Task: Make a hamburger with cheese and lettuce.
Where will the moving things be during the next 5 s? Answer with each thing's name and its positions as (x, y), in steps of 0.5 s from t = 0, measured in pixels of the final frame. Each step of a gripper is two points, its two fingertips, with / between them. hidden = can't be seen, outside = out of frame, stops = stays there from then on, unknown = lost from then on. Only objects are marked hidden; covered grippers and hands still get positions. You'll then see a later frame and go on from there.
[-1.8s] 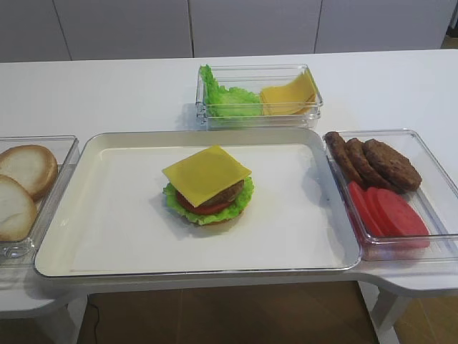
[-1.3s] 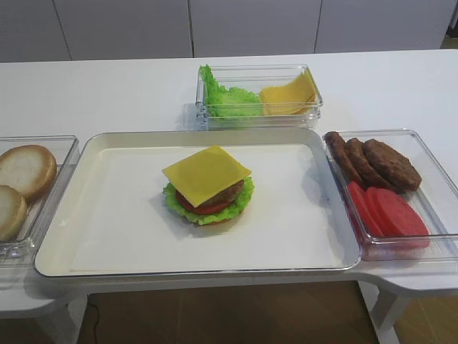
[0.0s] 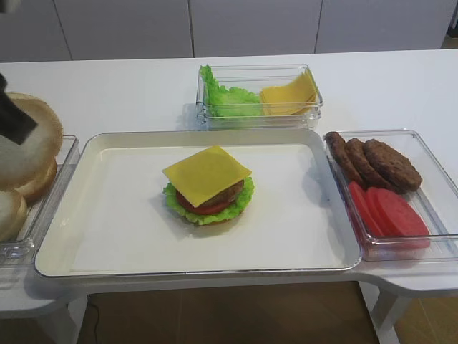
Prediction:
sesame top bun: (21, 141) (101, 145) (154, 115) (167, 122) (180, 130) (193, 137) (194, 138) (192, 138) (187, 138) (188, 146) (189, 146)
robot's left gripper: outside (81, 114)/(92, 125) (137, 85)/(147, 96) (174, 101)/(181, 111) (186, 117)/(192, 128) (188, 110)/(194, 120) (190, 113)/(196, 123) (188, 112)/(194, 122) (181, 111)/(187, 121) (183, 120)/(189, 130) (183, 118)/(189, 128)

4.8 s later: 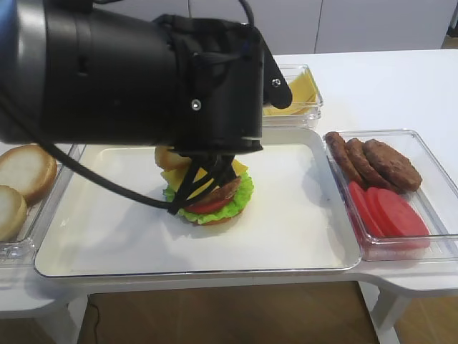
sesame top bun: (188, 146) (190, 147) (191, 148) (193, 150) (194, 152) (191, 157) (188, 160) stops
robot's left gripper: (183, 118)/(189, 128) (186, 119)/(192, 129) (189, 120)/(196, 132) (192, 124)/(199, 137) (191, 125)/(204, 146) (196, 136)/(209, 157) (198, 138)/(212, 158) (192, 122)/(208, 142) (127, 101)/(149, 111) (97, 106)/(119, 110) (129, 139)/(149, 141)

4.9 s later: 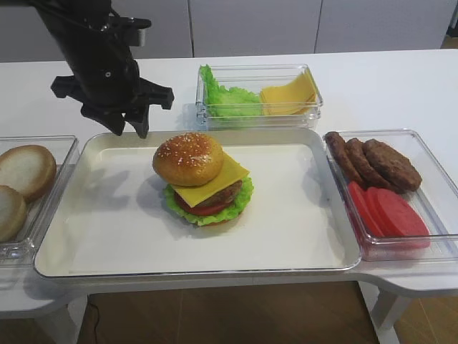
sesame top bun: (188, 160) (188, 160) (190, 161) (192, 162) (196, 163) (201, 165) stops
robot's left gripper: (127, 136)/(147, 138) (139, 141)/(158, 143) (148, 145)/(166, 147) (159, 148)/(176, 150) (164, 155)/(181, 157) (163, 158)/(180, 160) (154, 128)/(171, 130) (52, 99)/(73, 97) outside/(4, 53) outside outside

